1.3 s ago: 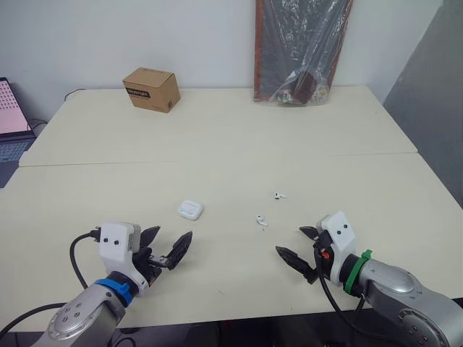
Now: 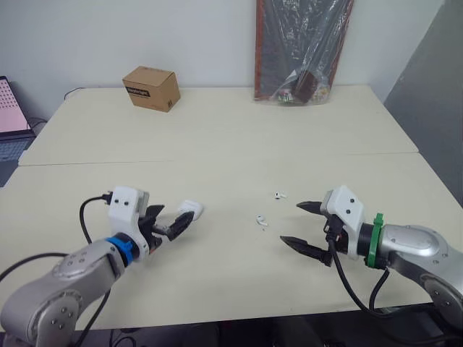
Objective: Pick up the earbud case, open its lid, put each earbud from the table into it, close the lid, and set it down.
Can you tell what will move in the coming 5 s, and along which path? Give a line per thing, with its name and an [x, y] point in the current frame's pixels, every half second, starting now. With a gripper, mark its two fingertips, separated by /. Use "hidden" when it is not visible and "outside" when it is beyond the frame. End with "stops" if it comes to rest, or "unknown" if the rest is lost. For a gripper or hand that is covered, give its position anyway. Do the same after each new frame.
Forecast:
white earbud case: [190, 210] [192, 211] [194, 211] [197, 207] [204, 188] [213, 179] [222, 175] [228, 174] [226, 176] [223, 183] [224, 194]
left gripper: [165, 205]/[194, 212] [173, 205]/[199, 213] [180, 205]/[203, 215] [188, 201]/[208, 213] [195, 181]/[215, 198] [206, 170]/[221, 191] [218, 164]/[229, 191] [225, 160]/[234, 191] [223, 162]/[234, 197] [218, 169]/[229, 205] [216, 179]/[221, 205]
right gripper: [279, 236]/[296, 205] [272, 237]/[286, 202] [265, 237]/[277, 200] [257, 233]/[267, 196] [241, 215]/[256, 188] [229, 200]/[243, 183] [219, 188]/[228, 179] [216, 180]/[221, 177] [219, 181]/[223, 179] [217, 189]/[223, 182] [221, 204]/[231, 187]

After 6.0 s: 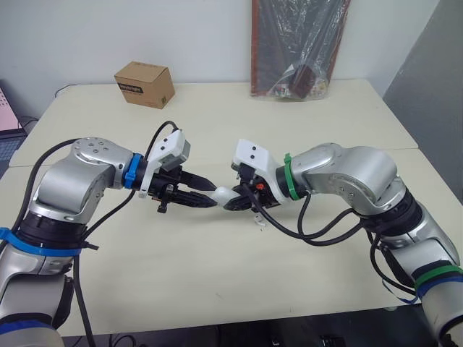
white earbud case: [226, 197] [222, 200] [221, 202] [222, 201] [223, 200] [224, 199] [221, 193] [219, 187] [217, 183] [216, 182] [216, 177]
left gripper: [217, 189]/[218, 204] [218, 192]/[221, 210] [216, 194]/[221, 210] [217, 193]/[222, 209] [217, 193]/[223, 208] [218, 193]/[224, 207] [216, 189]/[222, 201] [215, 184]/[221, 196] [214, 181]/[220, 193] [213, 181]/[219, 192] [213, 177]/[218, 188]
right gripper: [224, 207]/[231, 190] [220, 210]/[227, 192] [218, 213]/[226, 194] [218, 203]/[226, 184] [218, 193]/[226, 173] [218, 183]/[226, 162] [218, 185]/[227, 164] [218, 187]/[227, 167] [221, 184]/[231, 164] [230, 173]/[240, 155] [241, 196]/[250, 178]

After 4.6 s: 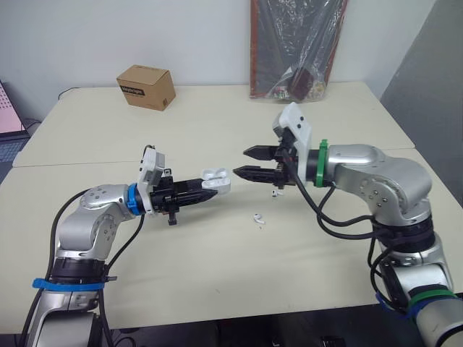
white earbud: [261, 220] [261, 220] [261, 220] [259, 219] [286, 225] [320, 232] [333, 233] stops
right gripper: [232, 171]/[242, 153] [243, 202]/[252, 185] [250, 223]/[259, 207] [253, 221]/[258, 213] [280, 228]/[283, 220] [314, 236]/[315, 228] [327, 238]/[327, 226] [322, 236]/[321, 218] [321, 241]/[320, 223] [329, 242]/[328, 226] [328, 239]/[327, 227]

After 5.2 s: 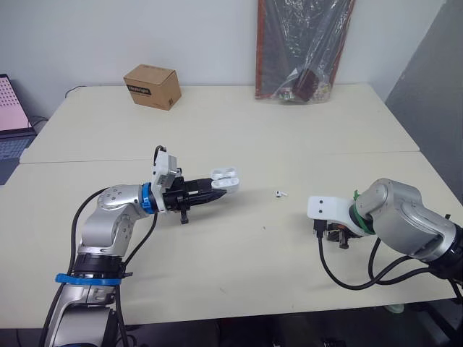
white earbud case: [225, 181] [224, 180] [223, 176] [222, 170] [221, 165] [220, 161] [221, 157] [224, 153] [224, 145] [220, 145] [216, 147]
white earbud: [333, 232] hidden hidden hidden [225, 155] [217, 154] [211, 152] [215, 150] [217, 146] [214, 147] [211, 151]
left gripper: [221, 181]/[227, 192] [221, 180]/[227, 191] [219, 176]/[225, 186] [218, 170]/[224, 181] [217, 165]/[224, 176] [217, 161]/[224, 172] [218, 158]/[225, 168] [221, 155]/[228, 165] [221, 147]/[229, 156] [217, 146]/[225, 156] [213, 148]/[221, 157]
right gripper: [327, 238]/[327, 228] [326, 235]/[326, 229] [293, 208]/[294, 203] [252, 175]/[256, 171] [223, 155]/[229, 151] [214, 154]/[219, 150] [207, 153]/[213, 148] [211, 151]/[216, 146] [212, 147]/[220, 141] [217, 153]/[229, 142] [250, 166]/[261, 152]

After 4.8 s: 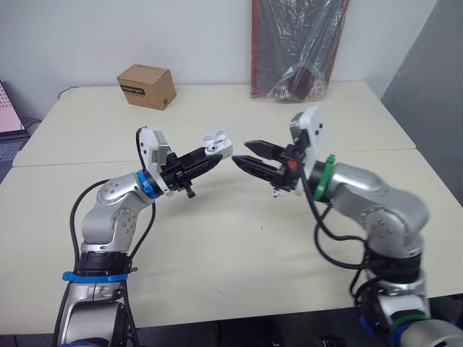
white earbud case: [217, 145] [214, 150] [215, 152] [216, 153] [216, 154] [216, 155] [216, 155] [216, 155] [217, 154] stops
white earbud: [212, 149] [208, 155] [209, 156] [210, 157] [210, 158] stops
white earbud: [279, 196] [279, 196] [277, 195] [280, 196] [299, 207] [319, 218] [331, 225] [331, 225] [328, 224] stops
left gripper: [215, 145]/[223, 155] [211, 152]/[219, 161] [212, 153]/[220, 163] [213, 155]/[221, 164] [213, 156]/[221, 165] [213, 156]/[221, 166] [213, 157]/[221, 166] [213, 156]/[221, 165] [215, 155]/[222, 164] stops
right gripper: [231, 158]/[244, 143] [277, 179]/[287, 166] [273, 189]/[280, 180] [274, 199]/[279, 192] [297, 210]/[300, 204] [319, 222]/[320, 216] [333, 230]/[333, 224] [336, 234]/[334, 227] [338, 234]/[337, 223] [335, 230]/[337, 220] [326, 227]/[333, 219]

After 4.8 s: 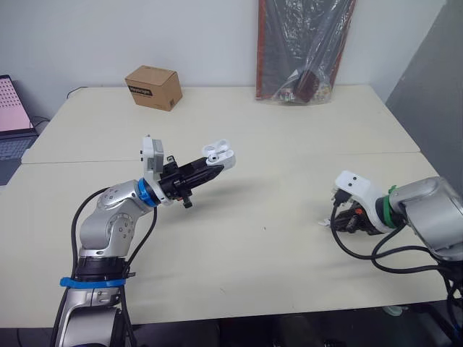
right gripper: [327, 226]/[333, 219] [325, 228]/[333, 218] [323, 230]/[332, 217] [319, 229]/[329, 216] [315, 225]/[325, 216] [313, 224]/[323, 217] [311, 219]/[322, 213] [301, 208]/[315, 197] [310, 201]/[321, 193] [320, 204]/[327, 198] [320, 211]/[326, 204]

